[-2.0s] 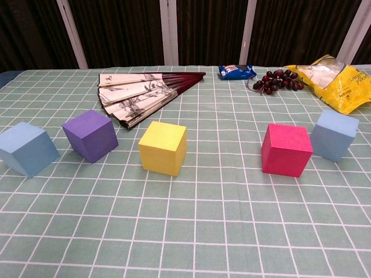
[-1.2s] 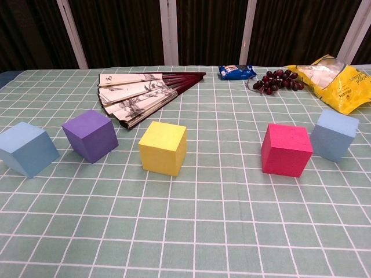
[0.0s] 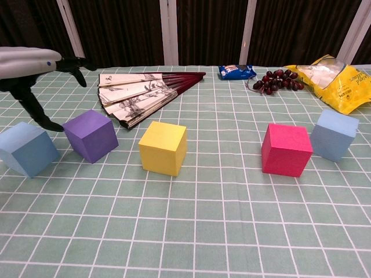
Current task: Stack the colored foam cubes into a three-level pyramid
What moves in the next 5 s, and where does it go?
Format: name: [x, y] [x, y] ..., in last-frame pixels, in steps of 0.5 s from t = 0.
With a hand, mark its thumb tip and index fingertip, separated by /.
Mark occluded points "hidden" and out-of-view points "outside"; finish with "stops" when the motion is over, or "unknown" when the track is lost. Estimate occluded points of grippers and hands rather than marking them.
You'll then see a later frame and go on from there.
yellow foam cube: [163, 148] [163, 148] [165, 148] [172, 144] [182, 134] [194, 125] [202, 120] [206, 120] stops
left robot hand: [63, 130]/[85, 86] [111, 137]/[129, 97] [144, 155]/[158, 121] [166, 155]/[171, 122] [179, 145]/[178, 113] [192, 135]/[188, 106] [200, 129]/[195, 101] [205, 130]/[199, 102] [203, 134]/[203, 98] [192, 127]/[198, 82] [141, 123]/[153, 71]

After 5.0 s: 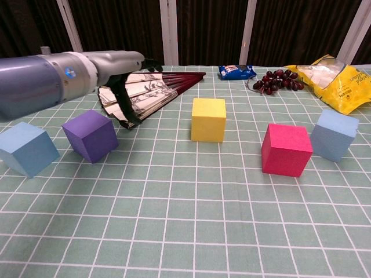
purple foam cube: [91, 136] [91, 136] [91, 136] [91, 136] [90, 136] [103, 123] [138, 114] [150, 112] [157, 113] [164, 117] [170, 119]
left robot hand: [141, 123]/[153, 71] [92, 128]/[120, 77] [66, 135]/[108, 86] [69, 141]/[112, 97] [87, 149]/[106, 118] [104, 134]/[114, 102] [143, 123]/[146, 93] [158, 120]/[157, 91] [167, 121]/[164, 92] [174, 125]/[171, 96] [180, 128]/[177, 98]

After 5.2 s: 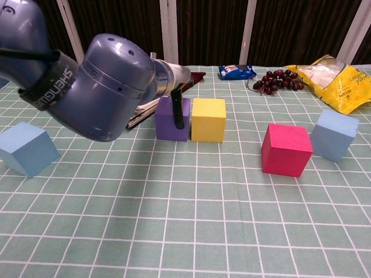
left robot hand: [183, 128]/[180, 98] [185, 129]/[183, 98] [187, 129]/[185, 98] [187, 130]/[185, 99] [188, 129]/[185, 98] [189, 129]/[186, 99] [190, 129]/[187, 99] [190, 129]/[188, 97] [189, 131]/[188, 95] [170, 130]/[171, 96] [160, 130]/[162, 97]

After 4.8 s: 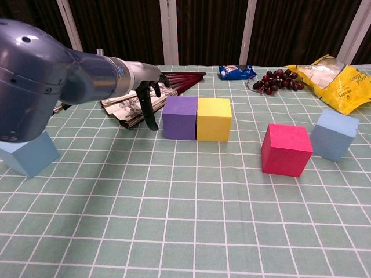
left robot hand: [157, 130]/[159, 97] [166, 131]/[168, 98] [170, 134]/[172, 100] [164, 128]/[166, 98] [140, 130]/[144, 100] [135, 149]/[141, 117] [146, 153]/[152, 122] [152, 156]/[158, 124] [147, 154]/[153, 122] [112, 121]/[117, 79] [47, 87]/[46, 20]

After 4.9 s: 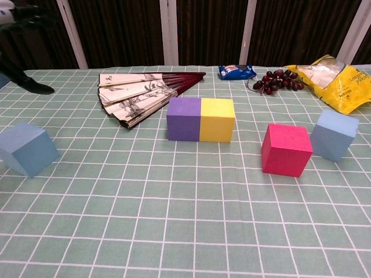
red foam cube: [286, 150] [286, 150] [286, 150] [286, 150] [286, 149] [283, 147] [278, 140] [274, 130] [266, 125] [260, 122] [257, 122]
left robot hand: [54, 92]/[53, 24] [26, 70]/[23, 6] [21, 64]/[16, 1] [18, 60]/[13, 0] [17, 57]/[12, 0] [17, 56]/[12, 0] [17, 56]/[12, 0] [18, 56]/[12, 0] [18, 58]/[12, 0] stops
right robot hand: outside outside [332, 161]/[292, 97] [309, 161]/[279, 104] [297, 159]/[279, 111] [292, 155]/[285, 119] [286, 149]/[284, 118] [281, 138]/[279, 108] [273, 131]/[272, 104] [266, 128]/[265, 101] [263, 127]/[262, 101]

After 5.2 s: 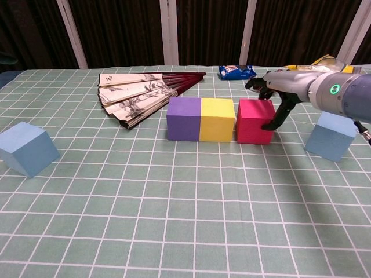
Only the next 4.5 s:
right robot hand: [261, 127]/[260, 101] [259, 128]/[258, 102] [258, 129]/[257, 103] [256, 129]/[255, 103] [255, 129]/[254, 103] [254, 129]/[254, 103] [254, 131]/[248, 93] [264, 131]/[257, 92] [266, 132]/[261, 98] [264, 132]/[259, 103]

